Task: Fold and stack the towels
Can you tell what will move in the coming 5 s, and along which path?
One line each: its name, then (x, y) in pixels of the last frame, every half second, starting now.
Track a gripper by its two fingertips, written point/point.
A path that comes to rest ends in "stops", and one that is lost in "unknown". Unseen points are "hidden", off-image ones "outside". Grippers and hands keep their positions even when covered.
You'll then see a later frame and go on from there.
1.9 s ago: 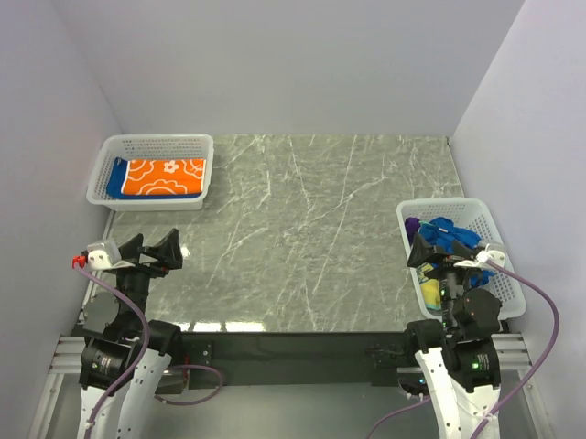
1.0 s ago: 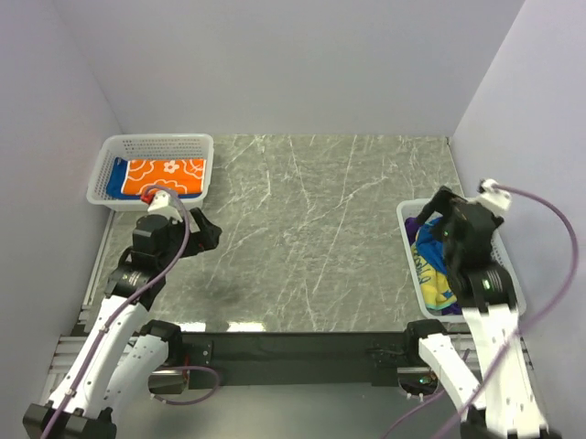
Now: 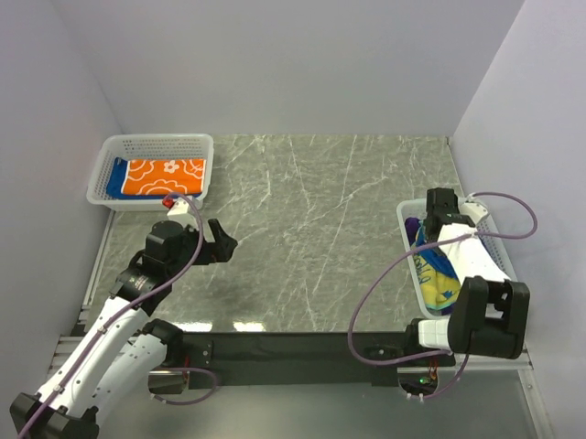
blue towel: (453, 251) (441, 206) (363, 190) (306, 266) (295, 288) (295, 288) (289, 283) (287, 279) stops
robot's left gripper: (207, 243)/(236, 241) (207, 244)/(236, 242) (200, 240)/(229, 237) (170, 234)/(200, 224) (204, 241)/(233, 236) (244, 254)/(269, 251) (237, 256)/(262, 251) (243, 248)/(268, 240) (257, 242)/(272, 235) (261, 234)/(272, 228) (267, 237)/(267, 237)
robot's right gripper: (444, 250)/(444, 250) (444, 145)/(444, 145) (337, 110)/(337, 110) (258, 300)/(273, 284) (343, 240)/(365, 242) (347, 249)/(352, 249) (282, 198)/(296, 200) (300, 197)/(320, 195) (314, 203)/(333, 198) stops

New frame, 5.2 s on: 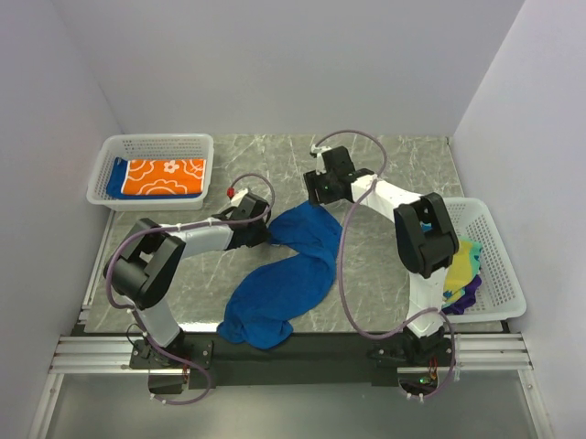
blue towel: (287, 278) (287, 278) (286, 276) (284, 270) (283, 265) (287, 241) (297, 194) (307, 147) (298, 185) (292, 216) (284, 168)
robot's left gripper: (267, 238)/(267, 238) (265, 240)/(265, 240) (265, 241)/(265, 241) (264, 242)/(264, 242) (257, 242)/(257, 242) (246, 116)/(246, 116) (212, 28)/(212, 28) (184, 58)/(184, 58) (211, 60)/(211, 60) (238, 102)/(238, 102) (236, 102)/(236, 102)
robot's right gripper: (310, 203)/(326, 198) (309, 205)/(319, 201) (306, 203)/(314, 200) (305, 203)/(312, 201) (308, 200)/(308, 200) (352, 85)/(352, 85) (387, 23)/(387, 23) (426, 49)/(426, 49) (402, 53)/(402, 53) (341, 92)/(341, 92) (334, 91)/(334, 91)

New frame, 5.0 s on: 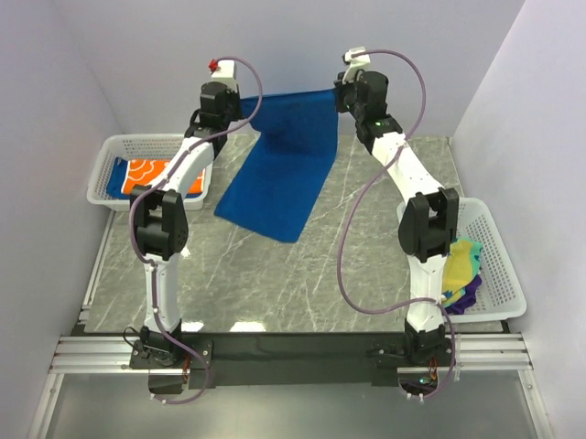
blue towel: (284, 165) (280, 167) (288, 169) (305, 187) (319, 195) (313, 163) (400, 189) (441, 227) (359, 252) stops
robot's left gripper: (236, 102)/(236, 102) (229, 114)/(229, 114) (214, 80)/(214, 80) (203, 109)/(203, 109) (205, 111)/(205, 111) (200, 73)/(200, 73) (139, 107)/(139, 107) (214, 115)/(222, 125) (245, 201)/(265, 202) (261, 222)/(282, 214) (288, 209)/(304, 205)
robot's right gripper: (334, 91)/(334, 91) (330, 130)/(330, 130) (377, 83)/(377, 83) (422, 93)/(422, 93) (434, 91)/(434, 91) (439, 54)/(439, 54) (501, 79)/(501, 79) (431, 85)/(431, 85) (309, 161)/(309, 161) (309, 175)/(309, 175) (342, 163)/(342, 163)

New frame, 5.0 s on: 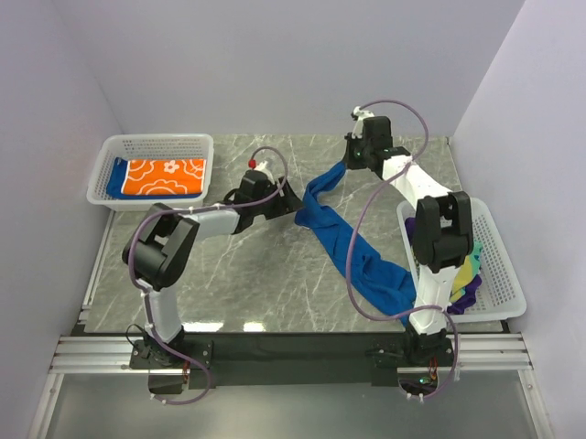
blue towel: (359, 253) (359, 255) (359, 256) (359, 257) (357, 248) (354, 236) (342, 199) (317, 118) (326, 125) (315, 151) (321, 187)
robot's left gripper: (287, 210)/(303, 205) (289, 218)/(304, 216) (289, 218)/(302, 217) (293, 222)/(305, 221) (296, 222)/(296, 222) (278, 217)/(278, 217) (266, 131)/(266, 131) (257, 58)/(257, 58) (244, 36)/(244, 36) (216, 70)/(216, 70) (213, 88)/(213, 88)
robot's right gripper: (342, 162)/(342, 162) (340, 173)/(340, 173) (339, 177)/(339, 177) (338, 181)/(338, 181) (340, 181)/(340, 181) (343, 172)/(343, 172) (362, 107)/(362, 107) (392, 49)/(392, 49) (414, 24)/(414, 24) (431, 70)/(431, 70) (442, 93)/(442, 93)

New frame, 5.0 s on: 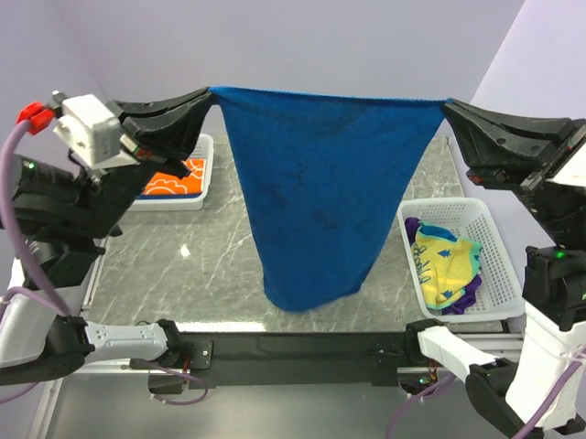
blue towel: (321, 187) (321, 200) (318, 216) (314, 218) (311, 220) (312, 225) (312, 227) (312, 228) stops
robot's left gripper: (213, 88)/(213, 88) (262, 82)/(262, 82) (272, 102)/(272, 102) (269, 109)/(269, 109) (268, 163)/(268, 163) (265, 179)/(265, 179) (266, 196)/(266, 196) (264, 217)/(264, 217) (262, 245)/(262, 245) (261, 261)/(261, 261) (264, 250)/(264, 250)
robot's right gripper: (442, 93)/(442, 93) (395, 73)/(395, 73) (355, 98)/(355, 98) (351, 114)/(351, 114) (353, 158)/(353, 158) (360, 173)/(360, 173) (363, 185)/(363, 185) (364, 210)/(364, 210) (361, 236)/(361, 236) (358, 253)/(358, 253) (365, 243)/(365, 243)

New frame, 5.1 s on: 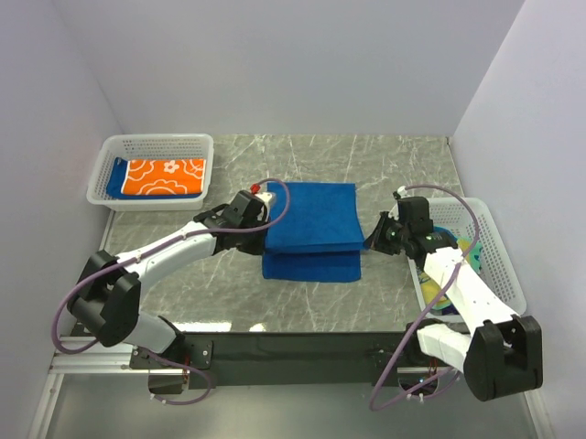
blue towel: (312, 232) (312, 237) (313, 239) (314, 243) stops
robot's left gripper: (264, 250)/(264, 250) (263, 265)/(263, 265) (263, 270)/(263, 270) (264, 254)/(264, 254) (261, 276)/(264, 277) (251, 265)/(277, 271) (246, 254)/(269, 257) (261, 273)/(277, 274) (260, 274)/(260, 274) (248, 278)/(261, 275) (251, 281)/(264, 279)
robot's right gripper: (365, 244)/(365, 244) (362, 267)/(362, 267) (362, 270)/(362, 270) (366, 255)/(366, 255) (362, 279)/(363, 280) (346, 271)/(361, 273) (339, 282)/(348, 282) (349, 292)/(355, 293) (345, 284)/(350, 286) (355, 284)/(361, 286) (355, 291)/(359, 292)

